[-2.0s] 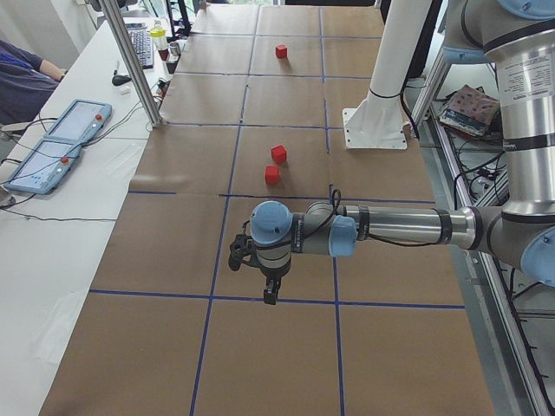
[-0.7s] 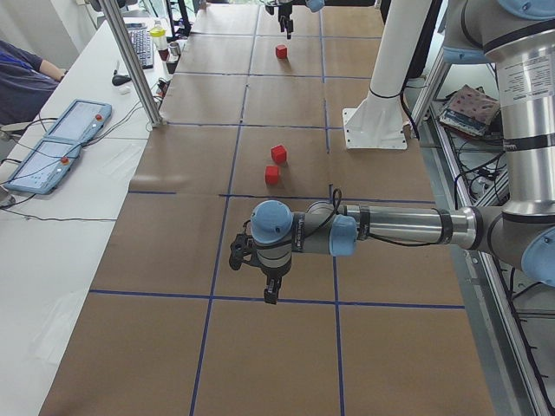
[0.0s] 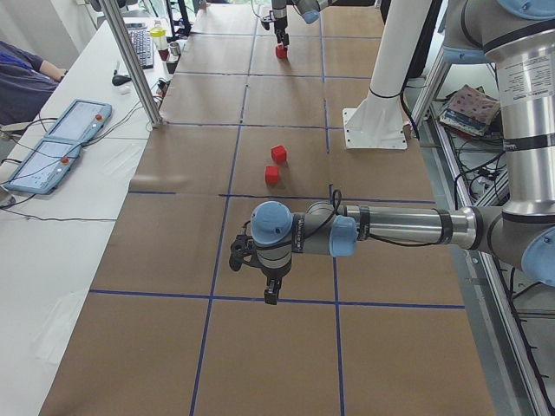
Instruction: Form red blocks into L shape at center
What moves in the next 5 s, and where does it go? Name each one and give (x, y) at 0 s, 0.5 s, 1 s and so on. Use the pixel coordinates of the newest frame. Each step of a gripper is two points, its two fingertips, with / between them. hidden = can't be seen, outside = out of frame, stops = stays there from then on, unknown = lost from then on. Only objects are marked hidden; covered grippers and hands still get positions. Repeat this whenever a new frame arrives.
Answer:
red block: (281, 52) (279, 51) (278, 51) (276, 56) (273, 76) (276, 94) (280, 111) (280, 120) stops
robot's right gripper: (286, 56)/(280, 48) (287, 58)/(282, 52) (285, 56)/(281, 52) (280, 65)/(278, 60) (278, 89)/(279, 84) (282, 114)/(284, 108) (285, 125)/(287, 118) (283, 129)/(285, 121) (283, 130)/(285, 122) (282, 131)/(285, 118) (262, 110)/(265, 99)

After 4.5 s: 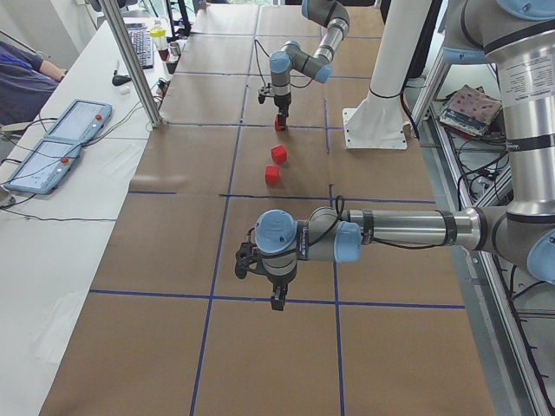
robot's left gripper: (281, 303)/(286, 272) (279, 301)/(285, 270) (264, 289)/(273, 259) (246, 263)/(257, 235) (246, 228)/(259, 203) (250, 188)/(258, 165) (272, 159)/(271, 141) (281, 149)/(270, 134) (283, 155)/(271, 143) (286, 162)/(274, 150) (285, 164)/(275, 153)
robot's right gripper: (282, 130)/(285, 118) (260, 108)/(264, 98) (239, 70)/(240, 60) (240, 34)/(237, 26) (268, 12)/(264, 5) (283, 6)/outside stops

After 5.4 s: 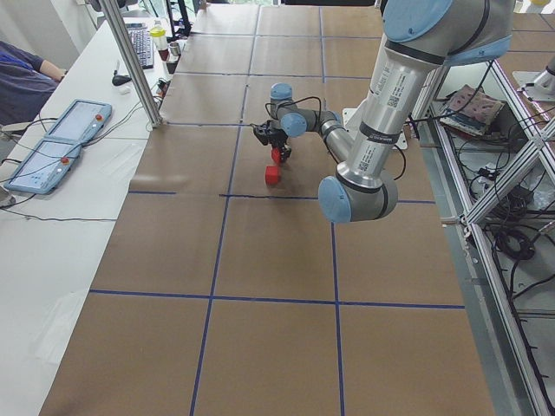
red block: (278, 154) (271, 141) (264, 128) (260, 120) (264, 121) (268, 123) stops
robot's left gripper: (281, 161)/(275, 154) (272, 147)/(269, 139) (262, 134)/(262, 126) (259, 127)/(259, 119) (265, 127)/(265, 120) (267, 129)/(268, 122) (269, 129)/(270, 122) (269, 129)/(271, 122) (270, 129)/(271, 122) (269, 130)/(271, 121) (266, 126)/(268, 113)

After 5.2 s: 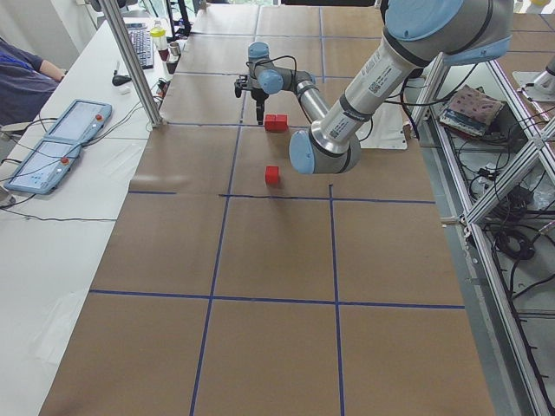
red block: (272, 175) (272, 175) (272, 175) (272, 175) (272, 174) (270, 164) (266, 150) (268, 138) (270, 133) stops
robot's left gripper: (261, 125)/(263, 112) (254, 151)/(257, 136) (258, 176)/(262, 159) (265, 179)/(269, 163) (270, 181)/(274, 165) (269, 178)/(271, 168) (265, 159)/(264, 149) (273, 141)/(264, 135) (275, 137)/(263, 136) stops

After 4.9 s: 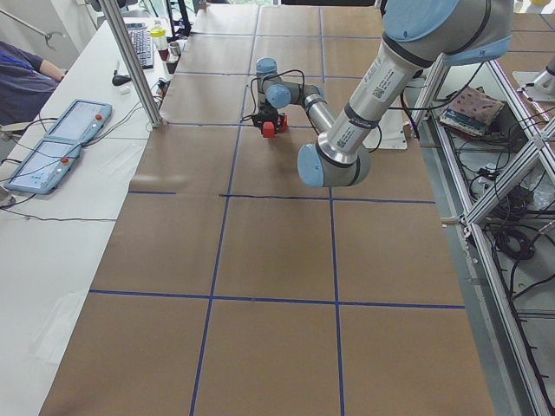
robot's left gripper: (276, 134)/(264, 134) (276, 132)/(265, 132) (277, 133)/(266, 133) (277, 134)/(266, 133) (276, 134)/(265, 134) (276, 134)/(264, 134) (279, 132)/(261, 131) (284, 121)/(265, 118) (285, 126)/(269, 117) (269, 159)/(265, 144) (244, 203)/(251, 184)

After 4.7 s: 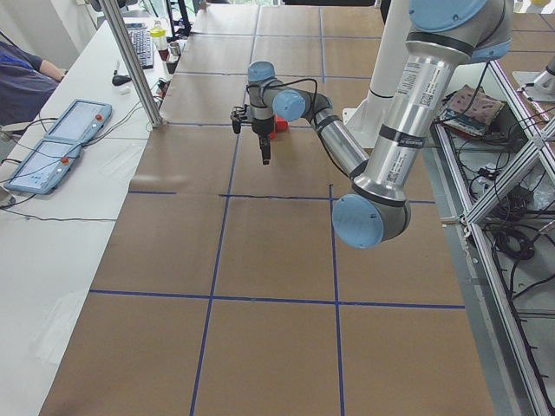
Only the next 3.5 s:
robot's left gripper: (259, 173)/(260, 156) (241, 230)/(251, 208) (254, 300)/(265, 271) (263, 313)/(273, 283) stops

